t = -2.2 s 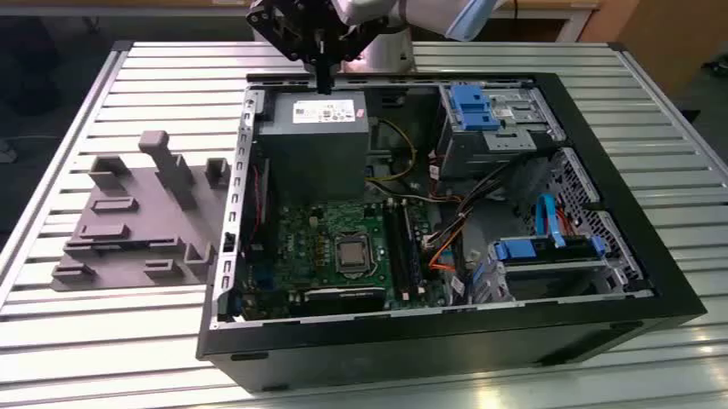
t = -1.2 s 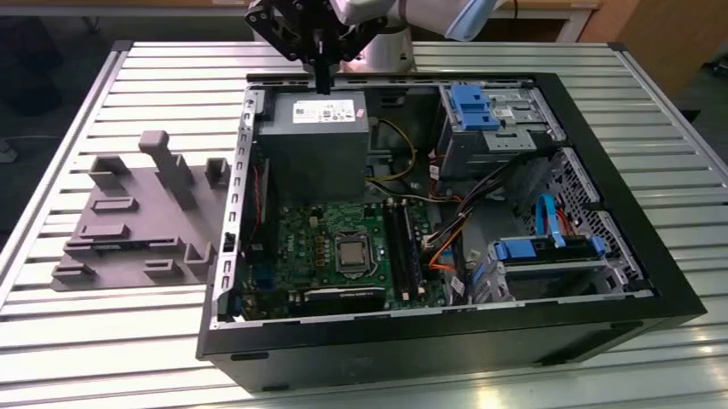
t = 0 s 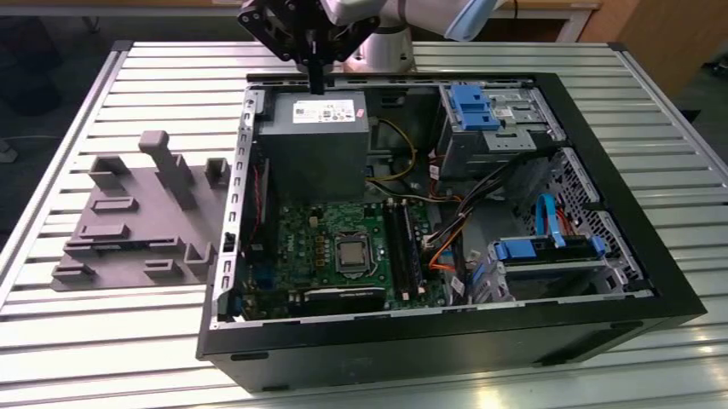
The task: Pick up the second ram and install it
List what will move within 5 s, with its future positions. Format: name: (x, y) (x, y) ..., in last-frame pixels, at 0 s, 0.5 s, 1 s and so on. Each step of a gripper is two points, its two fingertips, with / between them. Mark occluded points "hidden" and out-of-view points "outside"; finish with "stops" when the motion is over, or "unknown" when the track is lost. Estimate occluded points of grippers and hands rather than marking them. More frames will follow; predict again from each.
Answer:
gripper: (320, 99)/(320, 99) (319, 99)/(319, 99) (317, 99)/(317, 99) (316, 99)/(316, 99) (315, 99)/(315, 99) (314, 99)/(314, 99) (310, 99)/(310, 99) (309, 99)/(309, 99) stops

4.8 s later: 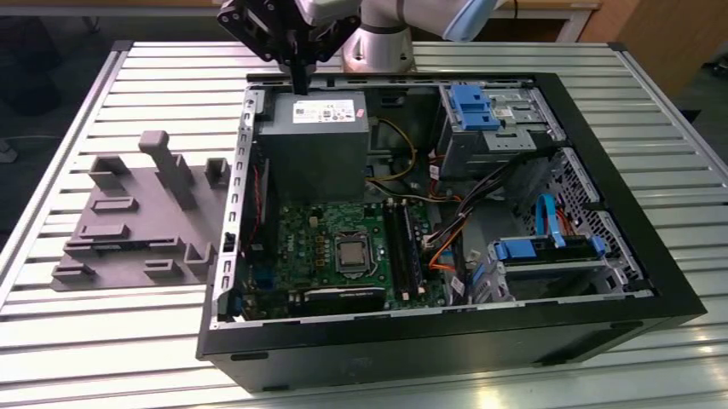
gripper: (305, 99)/(304, 99) (303, 99)/(303, 99) (303, 99)/(302, 99) (297, 99)/(296, 99) (293, 100)/(292, 100) (289, 100)/(288, 100) (285, 100)/(284, 100) (282, 100)/(281, 100) (280, 100)/(279, 100) stops

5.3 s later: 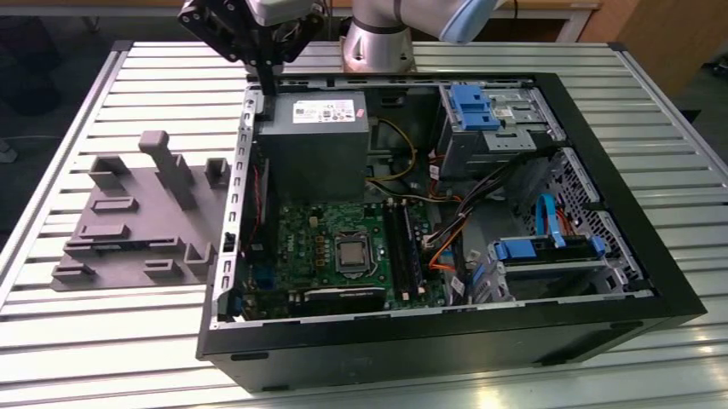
gripper: (275, 100)/(274, 100) (272, 100)/(272, 100) (270, 100)/(269, 100) (267, 100)/(267, 100) (265, 100)/(264, 100) (263, 100)/(262, 100) (258, 100)/(258, 100) (257, 101)/(256, 101) (254, 101)/(253, 101) stops

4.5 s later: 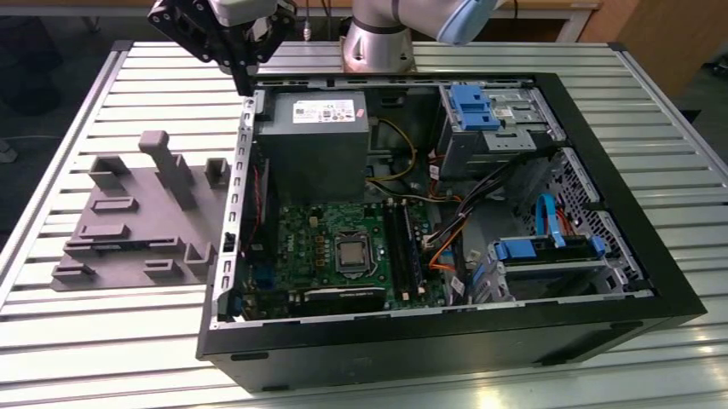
gripper: (252, 101)/(251, 101) (248, 101)/(248, 101) (240, 101)/(240, 101) (229, 101)/(228, 101) (219, 101)/(218, 101) (212, 102)/(211, 102) (210, 102)/(209, 102) (209, 102)/(209, 102) (207, 102)/(206, 102) stops

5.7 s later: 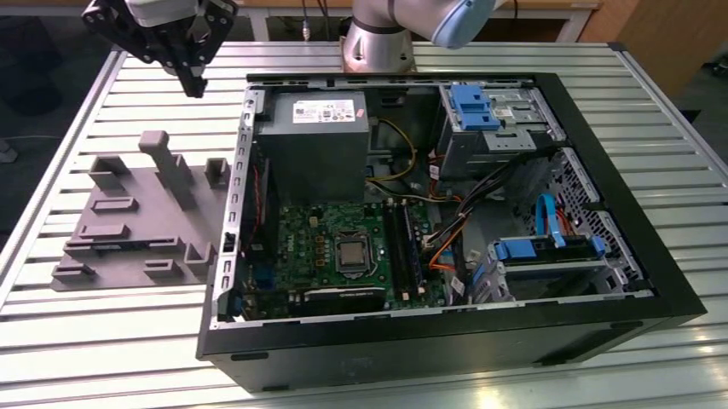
gripper: (201, 102)/(201, 102) (200, 102)/(200, 102) (198, 102)/(197, 102) (194, 102)/(194, 102) (189, 102)/(189, 102) (184, 103)/(183, 103) (175, 108)/(175, 108) (165, 110)/(164, 110) (151, 111)/(150, 111) stops

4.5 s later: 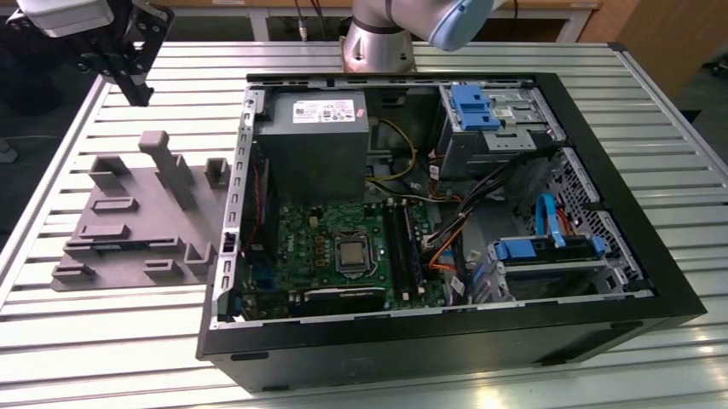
gripper: (148, 111)/(148, 111) (148, 111)/(147, 111) (147, 111)/(146, 111) (137, 111)/(137, 111) (113, 112)/(113, 112) (91, 112)/(91, 112) (78, 118)/(78, 118) (72, 124)/(72, 124) (65, 128)/(64, 128) stops

